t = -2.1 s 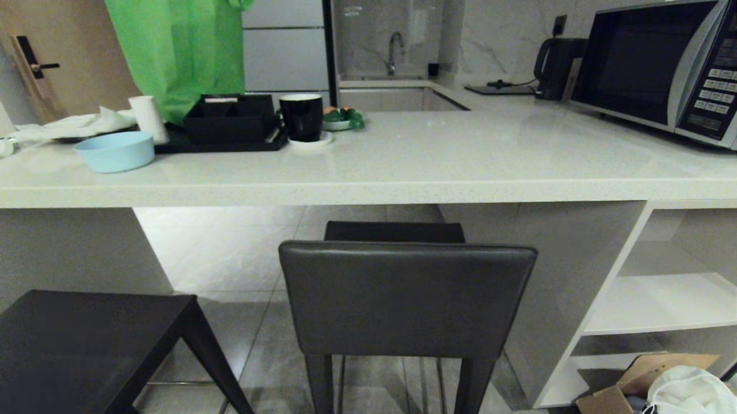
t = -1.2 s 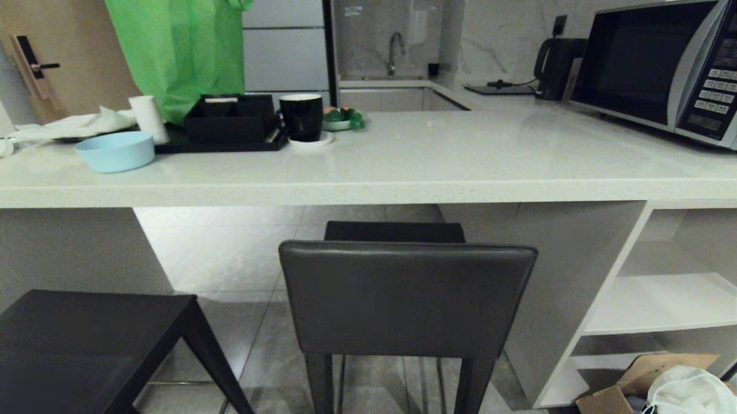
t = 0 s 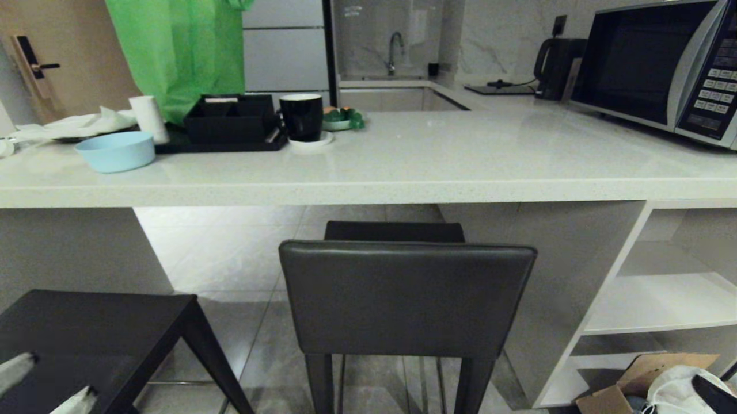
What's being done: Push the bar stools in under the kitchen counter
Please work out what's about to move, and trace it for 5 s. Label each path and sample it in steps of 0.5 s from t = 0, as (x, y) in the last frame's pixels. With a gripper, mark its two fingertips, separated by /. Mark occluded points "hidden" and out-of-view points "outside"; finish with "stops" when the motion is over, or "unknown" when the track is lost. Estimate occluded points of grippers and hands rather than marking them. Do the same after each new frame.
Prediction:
dark grey bar stool: (81, 374) (81, 374) (81, 374) (81, 374) (81, 374) (81, 374) (81, 374) (81, 374) (81, 374) (89, 355) (100, 336)
robot's left gripper: (37, 347)/(96, 384) (199, 295)/(232, 330) (266, 292)/(286, 334) (283, 280)/(303, 314) (290, 278)/(311, 310) (289, 265)/(310, 296) (304, 260)/(324, 294) (314, 267)/(333, 302) (318, 269)/(338, 306) (325, 270)/(344, 310) (324, 268)/(343, 308)
robot's right gripper: (692, 369)/outside (570, 330)/(597, 292) (522, 337)/(540, 297) (497, 313)/(518, 280) (493, 309)/(515, 280) (506, 290)/(519, 259) (489, 288)/(494, 254) (474, 296)/(479, 263) stops

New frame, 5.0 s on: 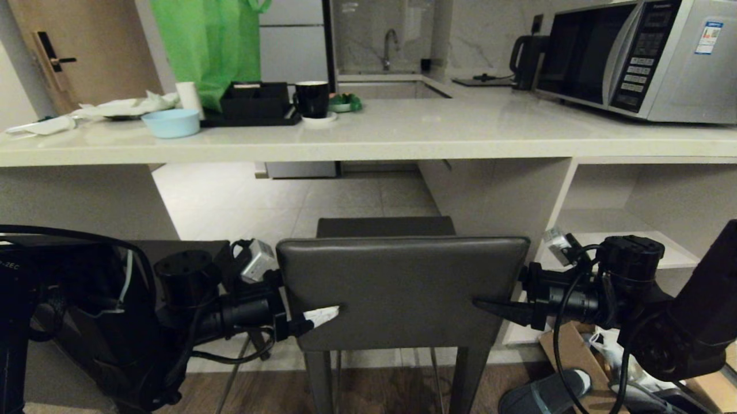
dark grey bar stool: (100, 336) (113, 321) (121, 315) stops
robot's left gripper: (324, 268)/(343, 308) (322, 269)/(342, 309) (317, 264)/(340, 301) (281, 273)/(304, 307) (208, 240)/(254, 259) (94, 209)/(172, 212) outside/(27, 229) outside outside outside outside
robot's right gripper: (472, 299)/(477, 263) (473, 300)/(478, 263) (475, 298)/(479, 262) (515, 299)/(522, 267) (562, 258)/(596, 249) (641, 233)/(712, 240) outside outside outside outside outside

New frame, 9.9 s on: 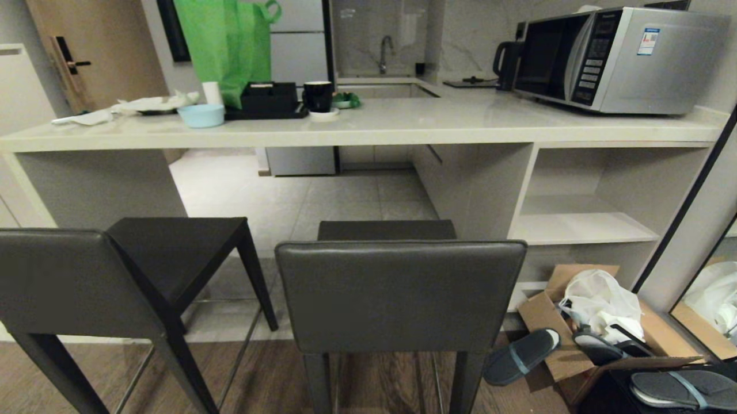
dark grey bar stool: (398, 322) (402, 321) (448, 319) (496, 316) (541, 315) (580, 314) (616, 313) (635, 312) stops
dark grey bar stool: (122, 314) (121, 316) (141, 316) (173, 316) (209, 316) (251, 317) (299, 317) (329, 318) (335, 318) stops
robot's left gripper: outside outside outside outside outside outside outside outside outside (46, 315)/(49, 315) (180, 272)/(182, 272)
robot's right gripper: outside outside outside outside outside outside outside outside outside outside (577, 269)/(577, 269)

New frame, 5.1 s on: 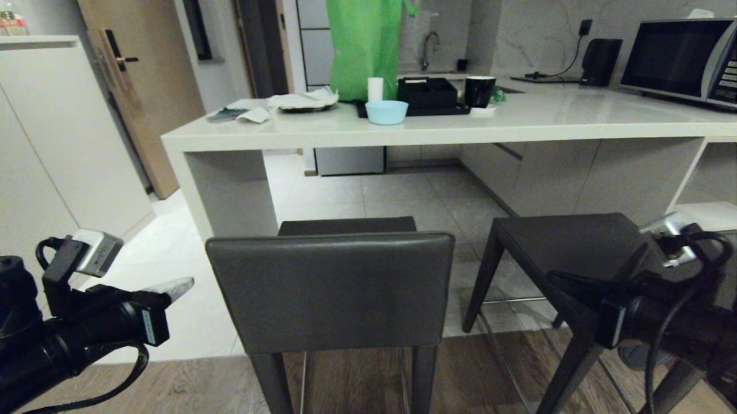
dark grey bar stool: (640, 312) (640, 312) (640, 312) (644, 315) (650, 321) (661, 337) (670, 358) (675, 369) (678, 375) stops
robot's left gripper: (194, 273)/(195, 274) (220, 265)/(221, 266) (230, 266)/(231, 266) (232, 268)/(233, 268) (234, 268)/(235, 268) (235, 267)/(236, 268) (235, 267)/(236, 267) (236, 267)/(237, 267) (235, 268)/(236, 268) (212, 270)/(213, 271) (176, 271)/(178, 272)
robot's right gripper: (549, 268)/(549, 268) (497, 245)/(498, 244) (460, 260)/(461, 260) (444, 258)/(445, 258) (440, 251)/(441, 251) (438, 252)/(439, 251) (435, 246)/(436, 246) (436, 247)/(437, 247) (436, 250)/(437, 249) (449, 249)/(450, 249) (490, 243)/(491, 242)

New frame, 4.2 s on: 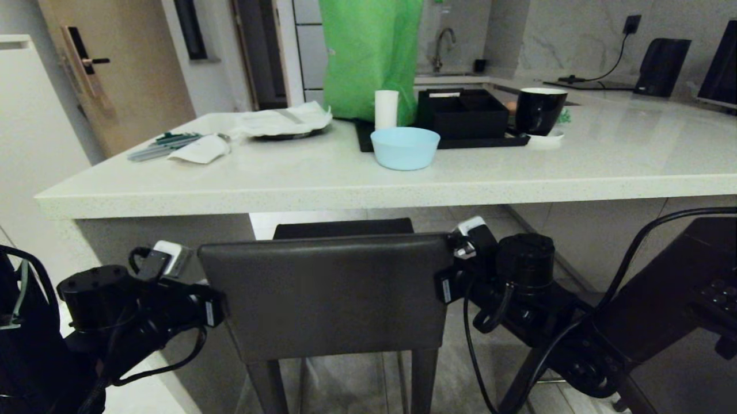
dark grey bar stool: (679, 377) (679, 377) (679, 377) (679, 377) (679, 377) (679, 377) (679, 377) (679, 377) (679, 377) (678, 375) (666, 362)
dark grey bar stool: (334, 321) (334, 321) (334, 321) (334, 321) (334, 321) (334, 321) (334, 321) (334, 321) (334, 321) (335, 319) (337, 304)
robot's left gripper: (231, 270)/(233, 270) (195, 266)/(197, 266) (156, 264)/(158, 264) (48, 249)/(51, 249) outside outside outside outside stops
robot's right gripper: (437, 249)/(438, 249) (467, 247)/(468, 247) (514, 239)/(515, 239) (693, 226)/(695, 226) outside outside outside outside stops

